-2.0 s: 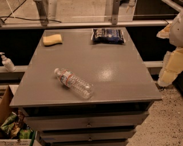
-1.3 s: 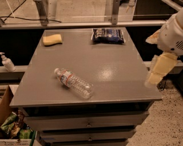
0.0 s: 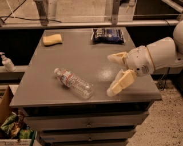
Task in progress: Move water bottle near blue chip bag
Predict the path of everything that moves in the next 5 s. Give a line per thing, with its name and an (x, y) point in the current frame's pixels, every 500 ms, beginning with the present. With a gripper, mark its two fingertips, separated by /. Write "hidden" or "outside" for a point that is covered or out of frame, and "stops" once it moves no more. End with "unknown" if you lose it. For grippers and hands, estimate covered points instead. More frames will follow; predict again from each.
clear plastic water bottle: (75, 83) (75, 83) (75, 83) (75, 83) (75, 83) (75, 83) (74, 81) (82, 74) (97, 61) (109, 53) (111, 52)
white gripper with yellow fingers: (108, 57)/(109, 94) (105, 59)/(103, 97) (101, 61)/(98, 100) (96, 64)/(89, 104) (88, 67)/(77, 107) (85, 67)/(73, 105) (81, 76)/(74, 95) (92, 70)/(85, 86) (108, 58)/(101, 74) (119, 49)/(112, 65) (121, 48)/(115, 64)

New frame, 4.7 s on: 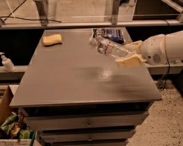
clear plastic water bottle: (112, 50) (113, 51) (121, 47) (125, 45) (124, 44) (121, 44) (119, 45) (119, 46) (118, 50) (119, 49) (121, 48)
white gripper with yellow fingers: (123, 46)/(116, 61) (123, 47)/(117, 62) (130, 42)/(124, 57) (133, 40)/(128, 54) (131, 40)/(127, 52) (128, 39)/(123, 51) (126, 39)/(122, 51) (128, 37)/(122, 56) (134, 31)/(124, 61) (136, 31)/(126, 61) (139, 30)/(128, 60)

